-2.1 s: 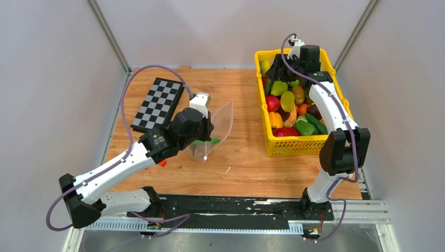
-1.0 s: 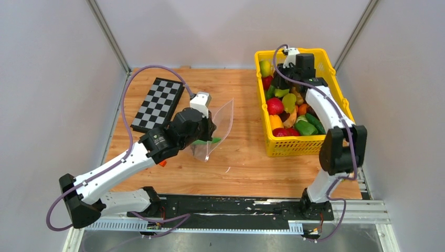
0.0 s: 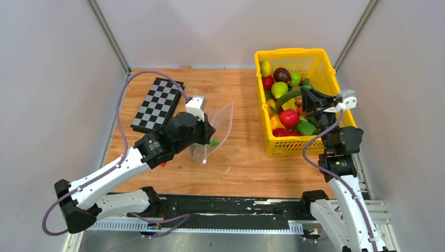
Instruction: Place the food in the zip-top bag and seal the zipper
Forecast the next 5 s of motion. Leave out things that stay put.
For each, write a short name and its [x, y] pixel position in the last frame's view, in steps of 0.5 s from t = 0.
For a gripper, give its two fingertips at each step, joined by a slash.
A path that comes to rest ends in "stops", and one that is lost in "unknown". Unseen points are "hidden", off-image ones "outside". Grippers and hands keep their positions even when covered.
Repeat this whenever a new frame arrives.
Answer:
green cucumber: [291, 95] [296, 97] [274, 109] [251, 123] [237, 124] [227, 126] [221, 132] [217, 135] stops
robot's right gripper: [303, 86]/[306, 86] [306, 92]/[310, 90] [284, 103]/[287, 99] [262, 117]/[263, 113] [237, 114]/[238, 110] [229, 123]/[230, 119] [224, 135]/[225, 123] [229, 140]/[230, 123] [254, 98]/[270, 85] [291, 84]/[306, 83] [305, 90]/[318, 91]

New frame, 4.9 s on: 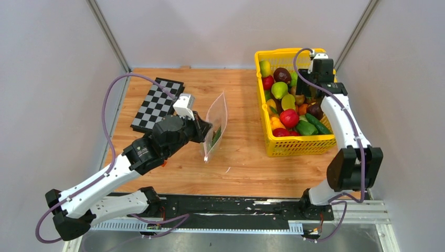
clear zip-top bag: [214, 127] [216, 129] [217, 130] [215, 130] [215, 130] [216, 131] [216, 131] [215, 128] [215, 133] [212, 138] [210, 139]
green cucumber: [216, 135] [218, 136] [219, 137] [218, 137] [217, 138] [218, 138] [218, 138] [213, 139] [206, 147] [207, 151] [205, 153]
slender green cucumber: hidden [307, 89] [307, 88] [300, 82] [279, 88] [258, 92] [240, 114] [236, 131] [237, 123] [234, 124] [230, 120]
robot's left gripper: [211, 124]/[211, 124] [212, 125]/[212, 125] [214, 126]/[214, 126] [213, 126]/[213, 126] [212, 127]/[212, 127] [214, 127]/[214, 127] [213, 125]/[213, 125] [211, 123]/[211, 123] [221, 125]/[221, 125] [225, 126]/[225, 126] [224, 126]/[224, 126]
robot's right gripper: [300, 90]/[314, 90] [306, 91]/[316, 92] [306, 93]/[310, 93] [302, 87]/[304, 87] [283, 96]/[285, 96] [271, 102]/[272, 101] [254, 124]/[255, 121] [248, 135]/[249, 133] [244, 128]/[246, 126] [240, 127]/[242, 125] [237, 123]/[238, 121]

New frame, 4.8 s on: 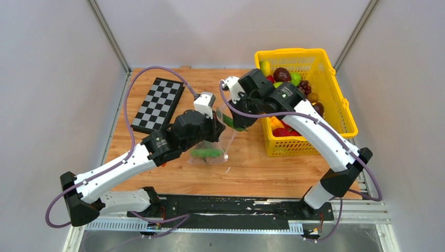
slender green cucumber: [232, 122] [226, 118] [222, 123] hidden hidden hidden hidden hidden hidden hidden hidden
red apple: [289, 118] hidden hidden hidden [289, 118] [285, 119] [277, 119] [272, 119] [272, 119] [272, 120] [272, 115]
dark red apple: [281, 134] [281, 134] [281, 134] [281, 134] [281, 134] [275, 133] [265, 132] [258, 131] stops
yellow plastic basket: [305, 102] [305, 102] [305, 102] [305, 102] [305, 102] [300, 102] [292, 103] [286, 104] stops
robot's left gripper: [225, 126]/[225, 126] [223, 127]/[223, 127] [220, 127]/[220, 127] [218, 126]/[218, 126] [213, 125]/[213, 125] [212, 125]/[212, 125] [212, 125]/[212, 125] [207, 125]/[207, 125] stops
robot's right gripper: [237, 124]/[238, 122] [233, 121]/[235, 119] [226, 124]/[229, 122] [224, 124]/[229, 118] [239, 113]/[253, 99] [282, 100]/[301, 95] [257, 121]/[270, 114] [261, 109]/[278, 102] [266, 109]/[283, 108] [261, 118]/[278, 116] [263, 119]/[276, 118]

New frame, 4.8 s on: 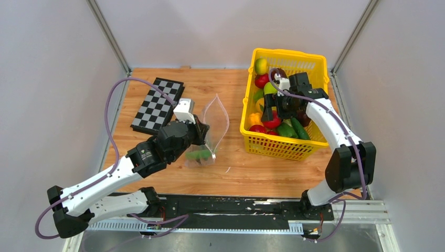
red apple: [272, 120] [273, 110] [271, 102] [250, 107] [224, 119] [214, 124] [210, 118] [205, 130] [202, 139] [203, 136] [204, 136]
robot's right gripper: [262, 120]/[277, 118] [265, 113]/[278, 111] [264, 104]/[277, 100] [242, 117]/[248, 106] [220, 129]/[225, 115] [209, 134]/[216, 119] [207, 128]/[215, 112] [206, 129]/[216, 111] [210, 125]/[223, 105] [240, 99]/[262, 87] [260, 121]/[276, 114]

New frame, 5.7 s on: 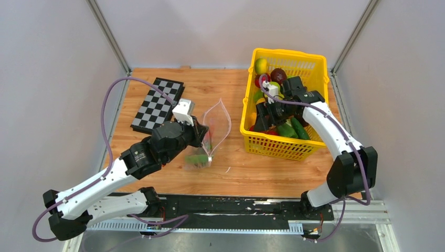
red apple: [204, 136] [205, 136] [205, 136] [205, 136] [205, 137] [205, 138] [206, 134] [208, 130] stops
dark red apple: [258, 131] [259, 126] [261, 114] [243, 117] [231, 119] [221, 122] [207, 136] [197, 144] [197, 143] [197, 143] hidden
robot's right gripper: [254, 131]/[266, 126] [255, 131]/[265, 127] [259, 117]/[271, 111] [245, 119]/[253, 108] [221, 132]/[227, 119] [223, 127]/[232, 114] [220, 130]/[230, 115] [223, 127]/[233, 109] [271, 104]/[293, 97] [269, 95]/[288, 96] [265, 89]/[279, 93]

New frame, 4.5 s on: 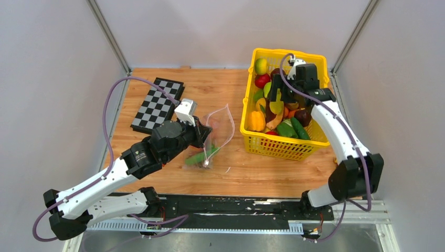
light green pear: [272, 89] [272, 92] [272, 91] [267, 94] [251, 105] [237, 116] [226, 125] [223, 128] [213, 144] stops
robot's right gripper: [269, 95]/[288, 96] [265, 89]/[280, 93] [268, 90]/[280, 93] [261, 97]/[271, 97] [251, 107]/[258, 102] [230, 130]/[234, 118] [226, 131]/[233, 120] [224, 131]/[232, 117] [225, 130]/[234, 114] [245, 104]/[265, 92] [273, 95]/[295, 94]

